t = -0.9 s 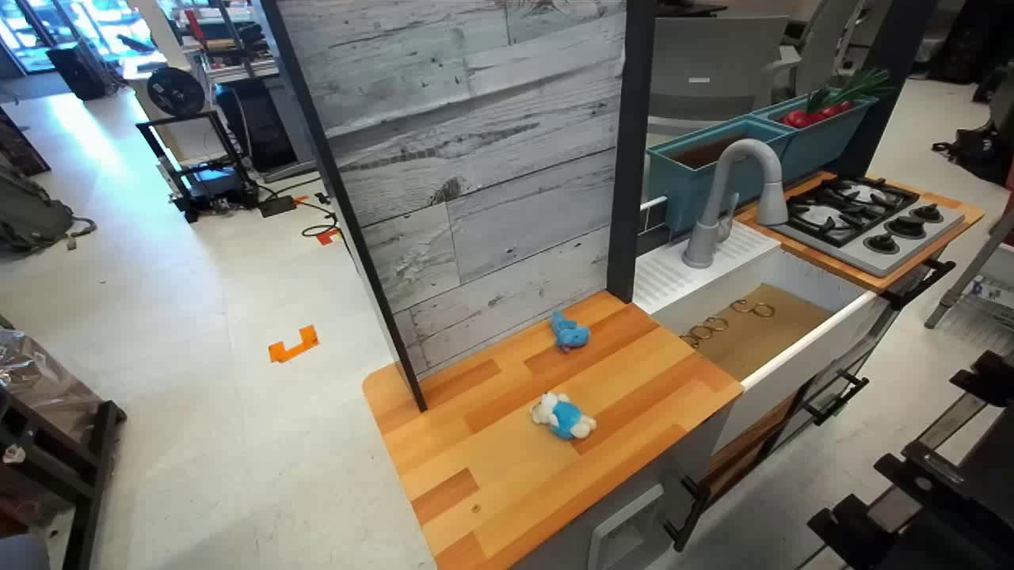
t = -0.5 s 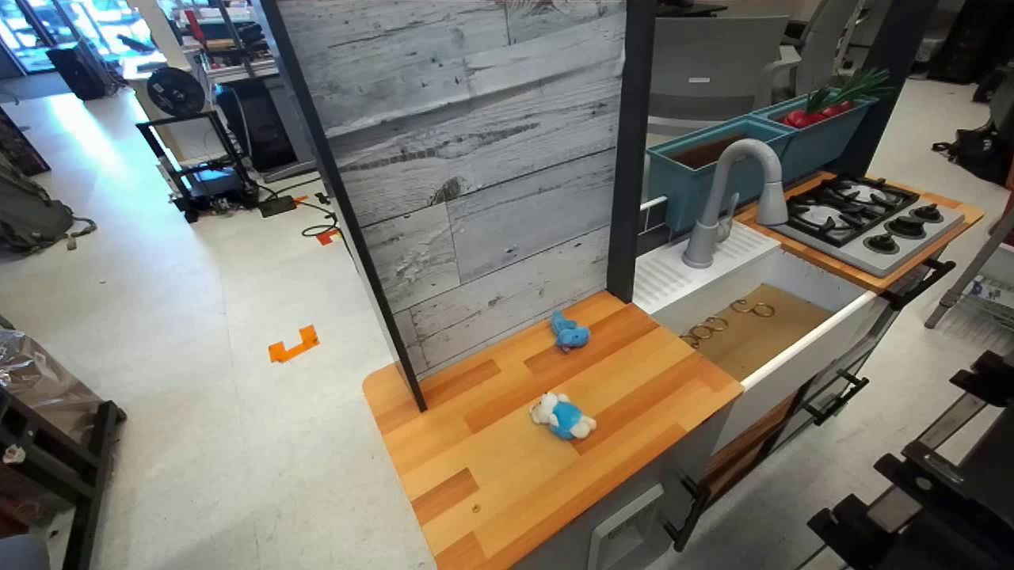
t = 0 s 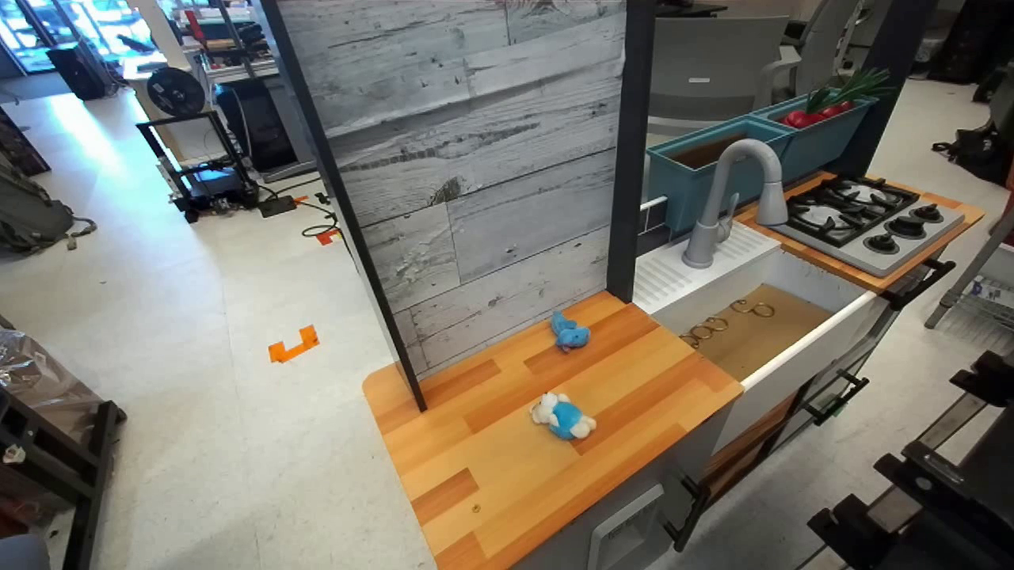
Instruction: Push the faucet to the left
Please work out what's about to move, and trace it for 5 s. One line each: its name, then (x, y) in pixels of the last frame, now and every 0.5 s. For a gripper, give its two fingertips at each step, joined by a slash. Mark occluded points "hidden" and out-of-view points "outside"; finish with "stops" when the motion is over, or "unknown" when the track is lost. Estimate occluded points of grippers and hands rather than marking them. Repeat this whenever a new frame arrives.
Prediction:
gripper: outside outside outside outside/(930, 217) (890, 184)/(815, 209) (837, 173)/(769, 189) (822, 203)/(758, 218) (789, 215)/(729, 231) (778, 216)/(722, 236) (759, 224)/(708, 246) (684, 252)/(636, 272)

